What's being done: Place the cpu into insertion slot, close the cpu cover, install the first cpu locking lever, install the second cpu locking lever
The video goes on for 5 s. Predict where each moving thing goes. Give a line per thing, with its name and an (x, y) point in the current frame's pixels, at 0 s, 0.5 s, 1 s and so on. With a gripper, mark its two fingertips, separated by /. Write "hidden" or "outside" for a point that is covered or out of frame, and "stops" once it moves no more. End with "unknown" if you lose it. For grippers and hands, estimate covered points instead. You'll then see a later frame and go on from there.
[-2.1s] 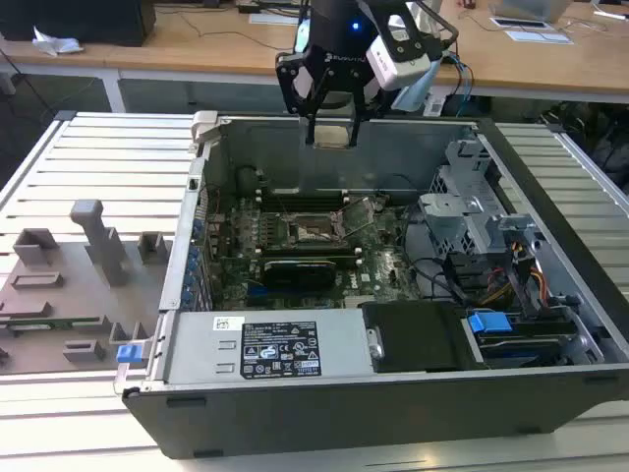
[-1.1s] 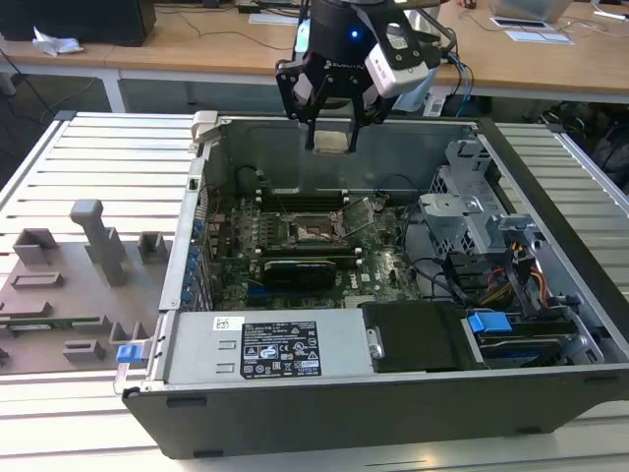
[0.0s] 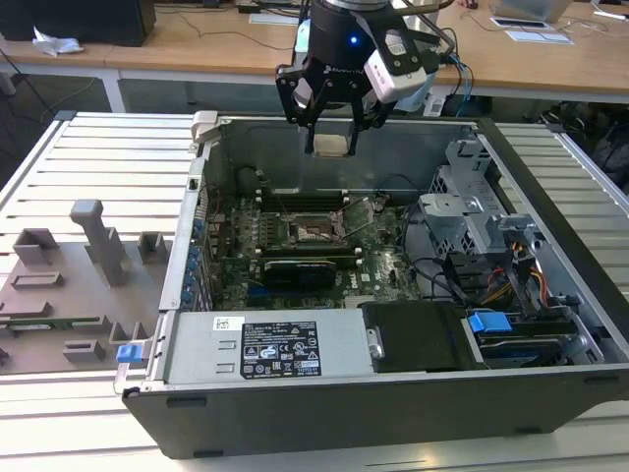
silver CPU chip: (330, 146) (330, 147) (329, 150) (329, 153) (328, 158) (328, 160) (327, 162) (327, 164) (327, 165) stops
gripper: (347, 152)/(312, 150) (347, 154)/(312, 152) (346, 156)/(312, 154) (345, 160)/(311, 158) (344, 164)/(310, 163) (344, 166)/(310, 165) (344, 168)/(310, 166) (344, 169)/(310, 168) (343, 171)/(310, 170) stops

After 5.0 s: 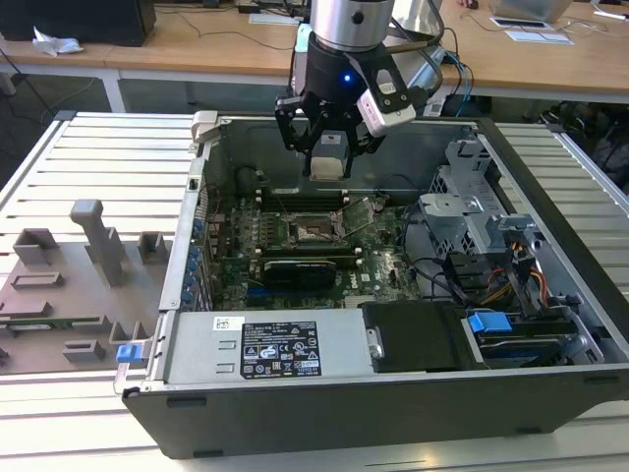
silver CPU chip: (327, 169) (327, 170) (327, 172) (326, 173) (326, 174) (326, 175) (326, 176) (325, 178) (325, 180) (325, 182) (325, 185)
gripper: (343, 174)/(309, 173) (343, 176)/(309, 174) (342, 177)/(309, 175) (342, 178)/(309, 176) (342, 180)/(309, 179) (342, 181)/(309, 180) (342, 182)/(309, 181) (342, 183)/(309, 182) (341, 186)/(309, 184) stops

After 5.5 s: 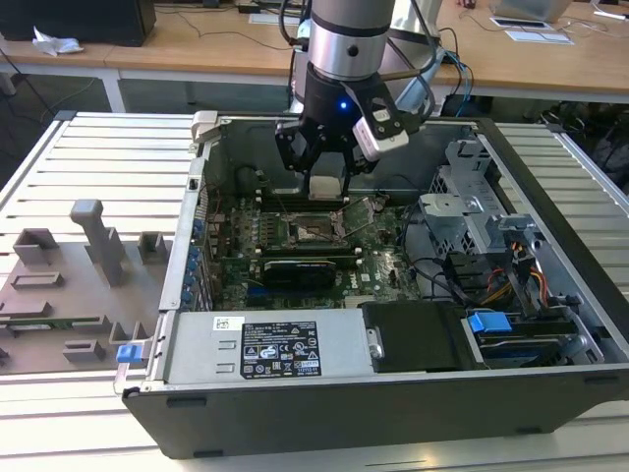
silver CPU chip: (324, 188) (324, 190) (324, 192) (324, 194) (324, 196) (323, 199) (323, 200) (323, 201) (323, 203) stops
gripper: (341, 193)/(308, 192) (340, 195)/(308, 194) (340, 197)/(308, 196) (340, 199)/(308, 198) (340, 201)/(308, 200) (339, 203)/(308, 202) (339, 205)/(307, 204) (339, 207)/(307, 206) (339, 209)/(307, 208) stops

